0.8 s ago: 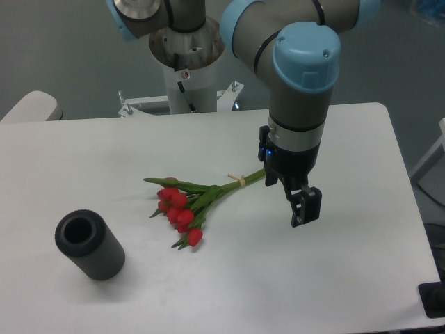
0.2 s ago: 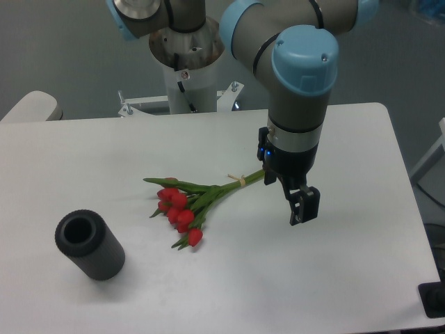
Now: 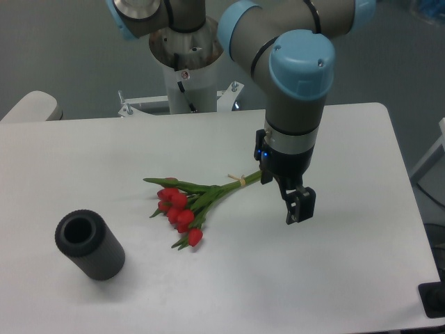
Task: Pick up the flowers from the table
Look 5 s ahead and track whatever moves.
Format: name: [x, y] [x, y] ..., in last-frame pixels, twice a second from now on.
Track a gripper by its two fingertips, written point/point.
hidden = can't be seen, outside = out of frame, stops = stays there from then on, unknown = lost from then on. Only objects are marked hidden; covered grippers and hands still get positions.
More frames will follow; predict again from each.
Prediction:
bouquet of red tulips: [204, 198] [204, 198] [204, 198] [204, 198] [204, 198] [204, 198] [206, 201] [209, 211] [192, 226] [164, 236] [129, 231]
gripper: [291, 221]/[268, 184] [272, 214]/[245, 182] [245, 210]/[220, 180] [232, 203]/[211, 175] [224, 206]/[202, 180] [219, 208]/[198, 184] [212, 208]/[205, 199] [218, 214]/[211, 205] [216, 233]/[207, 223] [188, 247]/[176, 237] [146, 242]/[132, 231]

